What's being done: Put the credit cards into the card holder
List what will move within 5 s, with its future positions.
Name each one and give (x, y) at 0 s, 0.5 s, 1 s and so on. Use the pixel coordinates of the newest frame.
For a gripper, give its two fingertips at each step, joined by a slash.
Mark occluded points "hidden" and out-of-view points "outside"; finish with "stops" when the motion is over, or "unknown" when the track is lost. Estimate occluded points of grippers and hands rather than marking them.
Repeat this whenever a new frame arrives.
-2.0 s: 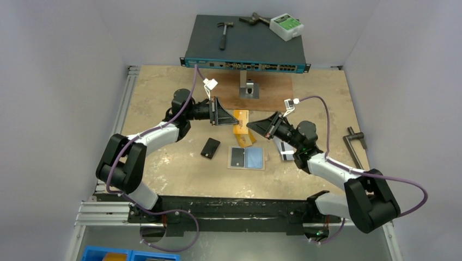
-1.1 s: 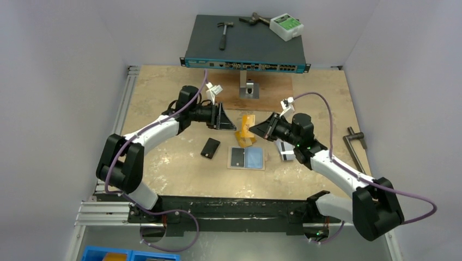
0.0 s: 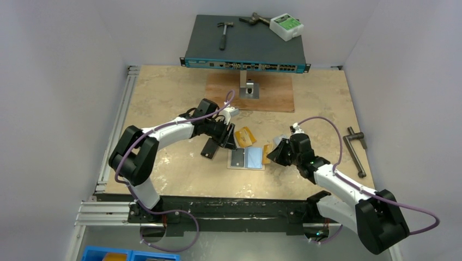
gold credit card: (267, 154) (264, 152) (260, 150) (257, 149) (253, 153) (245, 153) (246, 153) (248, 154) stops
robot's left gripper: (233, 147)/(237, 149) (232, 147)/(236, 150) (231, 147)/(235, 149) (231, 148)/(234, 150) (229, 145)/(233, 148) (227, 143)/(231, 146) (229, 145)/(230, 151) (228, 154)/(225, 161) (231, 148)/(227, 154) (230, 155)/(227, 159) (230, 156)/(227, 159)
robot's right gripper: (268, 155)/(269, 156) (266, 155)/(267, 156) (263, 153)/(264, 153) (258, 151)/(258, 151) (251, 152)/(251, 152) (247, 154)/(248, 154) (248, 155)/(248, 155) (250, 156)/(250, 156) stops

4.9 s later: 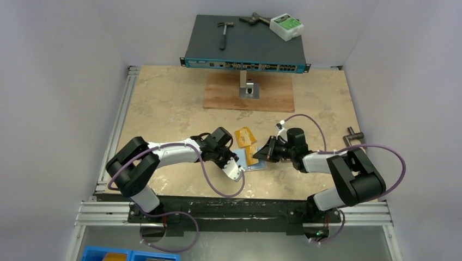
robot's right gripper: (253, 155)/(254, 156) (253, 154)/(253, 154) (252, 155)/(253, 155) (252, 157)/(252, 158) (251, 160)/(252, 160) (252, 160)/(253, 161) (251, 160)/(252, 160) (250, 161)/(250, 161) (246, 161)/(248, 162) (245, 161)/(252, 162) (242, 163)/(250, 162)

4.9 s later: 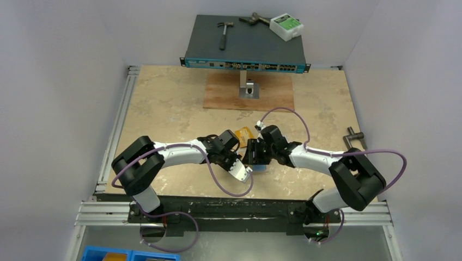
robot's left gripper: (232, 160)/(231, 161) (233, 160)/(232, 161) (232, 159)/(231, 160) (231, 159)/(230, 160) (231, 159)/(230, 160) (227, 153)/(225, 156) (245, 132)/(244, 136) (265, 138)/(264, 141) (257, 134)/(256, 137) (249, 133)/(249, 136) (246, 136)/(245, 139)
robot's right gripper: (242, 162)/(250, 162) (238, 164)/(246, 163) (238, 164)/(247, 163) (239, 165)/(247, 164) (236, 165)/(244, 164) (252, 139)/(267, 141) (276, 134)/(292, 143) (284, 144)/(299, 156) (282, 150)/(293, 161) (286, 156)/(291, 163) (288, 155)/(294, 164)

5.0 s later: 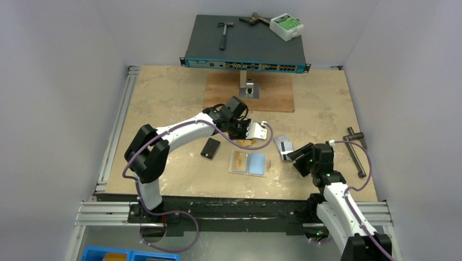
silver card with black stripe: (284, 148) (284, 148) (284, 148) (284, 148) (284, 148) (285, 147) (286, 146) (284, 141) (265, 134) (241, 140) (235, 145)
robot's left gripper: (246, 136)/(245, 139) (245, 135)/(245, 138) (244, 134)/(244, 137) (243, 134)/(243, 137) (243, 134)/(243, 137) (243, 134)/(243, 137) (242, 134)/(242, 137) (243, 133)/(243, 136) (235, 125)/(235, 129) (226, 136)/(226, 141) (227, 142)/(226, 146)
robot's right gripper: (288, 154)/(294, 163) (287, 152)/(293, 160) (291, 156)/(293, 159) (290, 154)/(295, 162) (290, 151)/(293, 158) (292, 155)/(293, 157) (292, 151)/(293, 152) (290, 141)/(291, 142) (269, 137)/(270, 138) (243, 142)/(243, 142) (235, 146)/(236, 145)

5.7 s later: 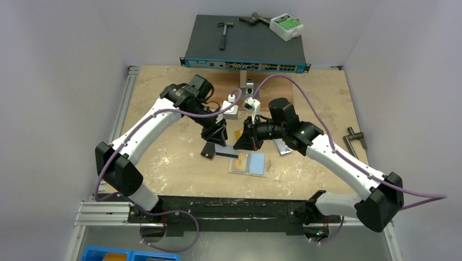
silver card with black stripe: (227, 151) (228, 146) (233, 133) (238, 117) (238, 113) (238, 112) (237, 113) (236, 113) (235, 113) (238, 121) (264, 148)
robot's left gripper: (227, 139)/(226, 145) (227, 145)/(226, 146) (233, 130)/(233, 130) (236, 117)/(236, 117) (237, 114)/(237, 114) (237, 114)/(237, 114) (233, 114)/(234, 113) (230, 113)/(230, 112) (230, 114)/(230, 114) (227, 120)/(229, 120) (230, 145)/(233, 152)
robot's right gripper: (234, 147)/(234, 146) (232, 140)/(233, 138) (248, 124)/(257, 118) (243, 125)/(247, 122) (243, 115)/(244, 114) (238, 115)/(238, 114) (240, 115)/(240, 115) (237, 114)/(238, 114) (237, 113)/(238, 113) (239, 119)/(240, 119) (264, 148)/(265, 149)

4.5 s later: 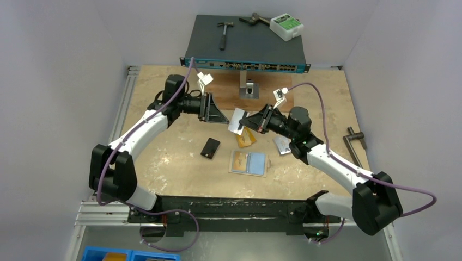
silver card with black stripe: (238, 121) (265, 150) (270, 154) (271, 157) (269, 158) stops
robot's left gripper: (226, 120)/(229, 121) (231, 146)/(233, 153) (233, 150)/(236, 155) (234, 150)/(238, 154) (233, 150)/(237, 154) (233, 150)/(237, 154) (233, 150)/(237, 154) (232, 150)/(237, 153) (232, 150)/(236, 153) (231, 149)/(235, 153) (228, 150)/(232, 154)
robot's right gripper: (240, 121)/(241, 121) (265, 149)/(265, 149) (273, 155)/(274, 155) (271, 156)/(272, 156) stops

